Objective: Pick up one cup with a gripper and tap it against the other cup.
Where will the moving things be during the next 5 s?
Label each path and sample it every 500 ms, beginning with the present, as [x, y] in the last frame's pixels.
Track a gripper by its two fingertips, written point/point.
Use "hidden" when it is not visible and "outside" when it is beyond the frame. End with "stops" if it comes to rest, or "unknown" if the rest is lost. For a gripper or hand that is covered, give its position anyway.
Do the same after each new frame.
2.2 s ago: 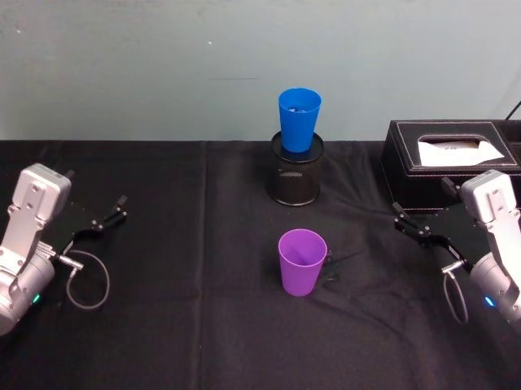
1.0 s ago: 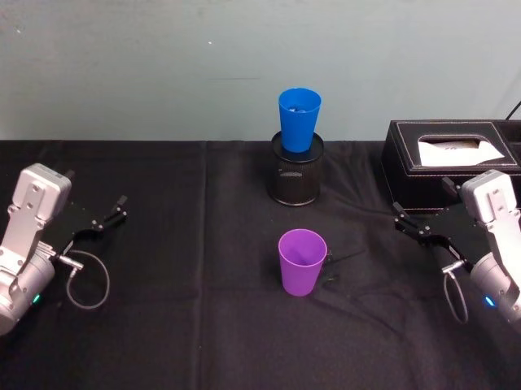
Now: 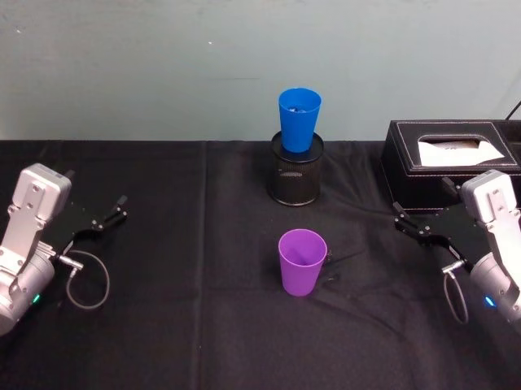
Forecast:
purple plastic cup: [302, 262] [302, 262] [302, 262] [302, 262] [301, 261] [300, 260] [302, 261] [303, 258] [308, 240] [323, 192] [323, 177]
robot's right gripper: [397, 207]/[443, 182] [397, 207]/[443, 182] [382, 229]/[429, 200] [338, 295]/[377, 259] [301, 284]/[337, 248] [279, 271]/[314, 235] [277, 261]/[312, 228] [279, 258]/[309, 230] [284, 238]/[311, 212] [302, 178]/[331, 153] [299, 171]/[328, 146]

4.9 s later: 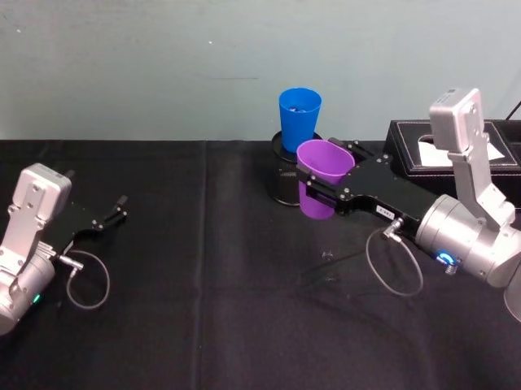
purple plastic cup: [323, 177] [323, 177] [323, 177] [323, 177] [323, 177] [323, 177] [323, 177] [323, 179] [321, 191] [315, 173] [307, 158]
robot's right gripper: [299, 170]/[328, 146] [299, 171]/[328, 146] [299, 171]/[328, 146] [299, 171]/[328, 146] [299, 171]/[328, 146] [299, 171]/[328, 146] [299, 171]/[328, 146] [299, 171]/[328, 146] [299, 182]/[327, 161] [294, 164]/[321, 144] [284, 148]/[310, 130]

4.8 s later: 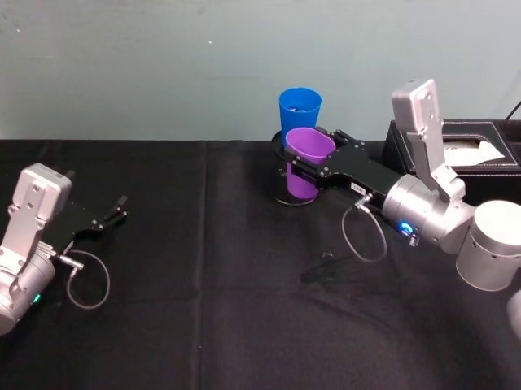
purple plastic cup: [308, 162] [305, 154] [306, 143] [306, 136] [305, 130] [306, 124] stops
robot's right gripper: [286, 152]/[313, 133] [285, 144]/[311, 126] [286, 134]/[312, 116] [286, 125]/[313, 108] [285, 120]/[312, 103] [286, 113]/[313, 97] stops

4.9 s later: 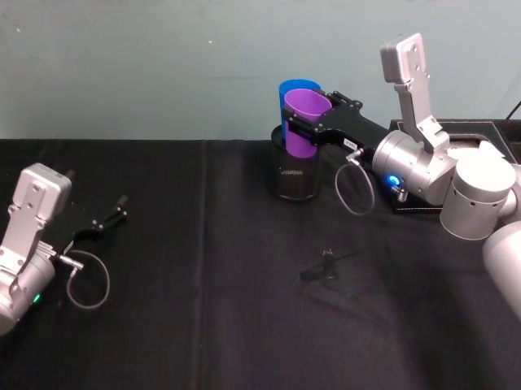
purple plastic cup: [305, 122] [305, 122] [305, 122] [305, 122] [305, 122] [305, 122] [302, 130] [297, 140] [297, 158] [300, 202] [306, 238]
robot's right gripper: [285, 111]/[312, 95] [285, 111]/[312, 95] [285, 111]/[312, 95] [285, 111]/[312, 95] [285, 111]/[312, 95] [285, 111]/[312, 95] [285, 111]/[312, 95] [277, 129]/[303, 111] [275, 146]/[303, 125] [274, 203]/[302, 177] [285, 239]/[313, 214]

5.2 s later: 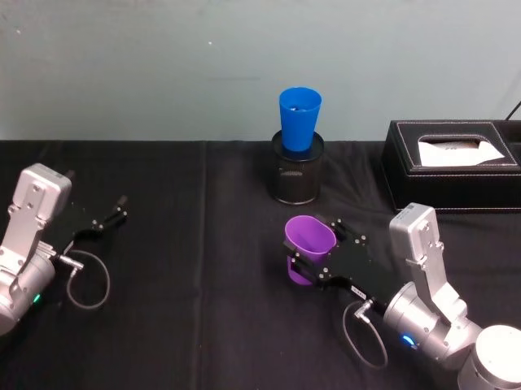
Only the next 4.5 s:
robot's right gripper: [286, 244]/[314, 221] [287, 247]/[315, 224] [286, 248]/[315, 224] [282, 253]/[320, 220] [296, 207]/[341, 176] [350, 190]/[401, 177] [350, 209]/[399, 200] [346, 214]/[393, 205] stops

